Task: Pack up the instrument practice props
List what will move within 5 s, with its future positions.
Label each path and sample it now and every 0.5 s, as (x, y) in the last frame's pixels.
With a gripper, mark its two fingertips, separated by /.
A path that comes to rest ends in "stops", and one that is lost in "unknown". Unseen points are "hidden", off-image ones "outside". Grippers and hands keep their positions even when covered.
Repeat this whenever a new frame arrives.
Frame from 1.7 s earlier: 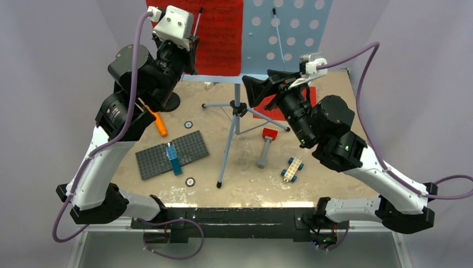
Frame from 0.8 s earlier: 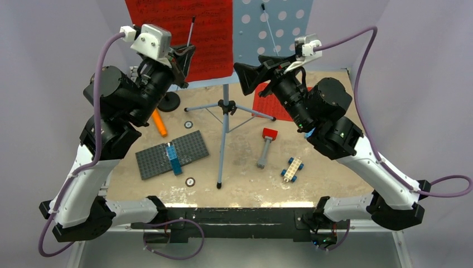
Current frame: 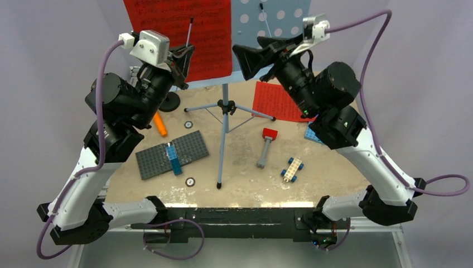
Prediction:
red sheet music page: (183, 36) (181, 36) (179, 36) (172, 36) (166, 37) (175, 37) (195, 43) (197, 56) (202, 63) (213, 83) (237, 169)
robot's right gripper: (235, 45)/(258, 37) (222, 51)/(244, 43) (214, 57)/(234, 51) (210, 67)/(229, 62) (209, 69)/(213, 68) (226, 70)/(226, 70) (260, 75)/(260, 75) (247, 83)/(248, 82) (244, 86)/(258, 80) (248, 89)/(266, 83) (249, 91)/(263, 88)

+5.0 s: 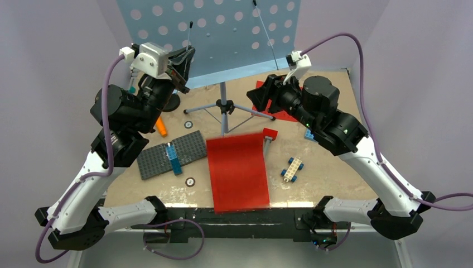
red sheet music page: (238, 172) (248, 182) (253, 187) (253, 187) (253, 187) (253, 187) (254, 184) (287, 144) (312, 107) (314, 63) (295, 63)
robot's left gripper: (194, 47)/(194, 47) (192, 51)/(203, 57) (184, 61)/(208, 74) (171, 95)/(193, 105) (183, 114)/(202, 122) (190, 124)/(207, 130) (191, 125)/(207, 132) (189, 125)/(206, 132) (184, 127)/(199, 134) (186, 130)/(201, 135) (191, 137)/(207, 140)
robot's right gripper: (249, 92)/(261, 89) (249, 107)/(265, 103) (260, 129)/(276, 125) (271, 153)/(288, 155) (270, 155)/(286, 160) (264, 159)/(276, 162) (268, 157)/(268, 157) (303, 119)/(303, 119) (330, 79)/(330, 79) (312, 37)/(312, 37) (315, 64)/(315, 64)

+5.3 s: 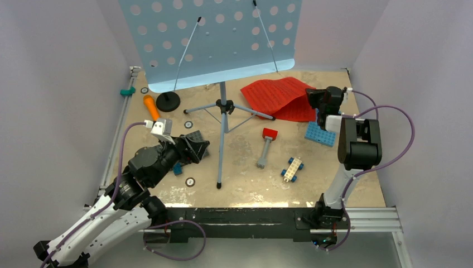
light blue music stand: (216, 59) (216, 59) (216, 59) (216, 59) (216, 59) (216, 59) (218, 59) (223, 64) (228, 69) (230, 72) (229, 74)
red and gray toy hammer: (266, 147) (266, 147) (266, 147) (266, 147) (266, 147) (266, 147) (266, 147) (265, 153) (264, 161) (262, 164) (261, 164)
robot's left gripper: (193, 138)/(209, 141) (195, 139)/(210, 141) (193, 141)/(208, 143) (196, 132)/(212, 136) (211, 102)/(231, 112) (221, 71)/(239, 78) (224, 66)/(229, 68) (226, 76)/(231, 79) (234, 84)/(238, 87) (236, 86)/(240, 89) (234, 89)/(238, 93)
robot's right gripper: (307, 89)/(307, 89) (309, 95)/(309, 98) (309, 92)/(313, 105) (299, 96)/(307, 105) (267, 137)/(275, 137) (272, 150)/(280, 148) (274, 155)/(283, 153) (276, 150)/(285, 148) (269, 154)/(281, 150) (250, 141)/(260, 140) (233, 124)/(240, 125)

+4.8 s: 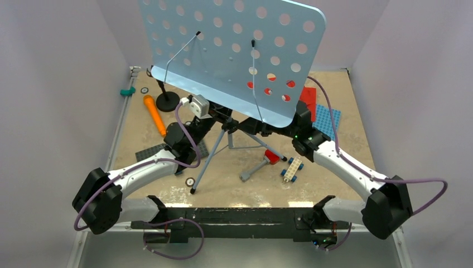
light blue music stand: (230, 74) (229, 74) (227, 75) (223, 75) (220, 75) (220, 75) (224, 75) stops
robot's right gripper: (237, 126)/(244, 126) (230, 132)/(237, 132) (226, 134)/(233, 134) (225, 132)/(228, 133) (224, 132)/(228, 132) (225, 132)/(226, 132) (230, 130)/(230, 130) (231, 126)/(231, 125) (235, 129)/(243, 119) (240, 142)/(253, 135) (232, 135)/(238, 139)

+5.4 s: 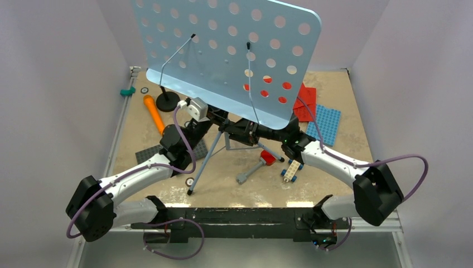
robot's right gripper: (226, 130)/(229, 136) (227, 131)/(229, 135) (230, 131)/(234, 128) (238, 123)/(246, 118) (224, 138)/(229, 139) (225, 131)/(228, 137) (225, 131)/(226, 135) (227, 133)/(231, 133) (228, 127)/(233, 129) (229, 133)/(233, 136) (226, 133)/(230, 137)

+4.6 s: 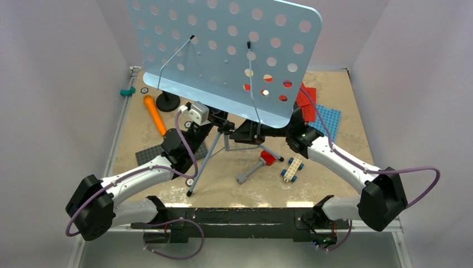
light blue music stand: (224, 76) (222, 76) (222, 74) (223, 74) (223, 73) (225, 74) (227, 76) (234, 79) (242, 85) (245, 90) (247, 93)
robot's left gripper: (229, 93)/(234, 96) (229, 93)/(233, 96) (229, 93)/(233, 96) (230, 91)/(234, 94) (230, 91)/(234, 93) (232, 93)/(236, 95) (233, 94)/(237, 96) (237, 96)/(242, 99) (244, 103)/(248, 106) (246, 110)/(250, 114) (244, 115)/(251, 120)
robot's right gripper: (230, 137)/(235, 140) (225, 132)/(228, 135) (227, 132)/(228, 132) (229, 128)/(229, 128) (227, 129)/(227, 128) (232, 131)/(238, 122) (243, 157)/(259, 141) (260, 157)/(275, 150) (261, 139)/(277, 135) (260, 139)/(275, 132) (260, 138)/(275, 131)

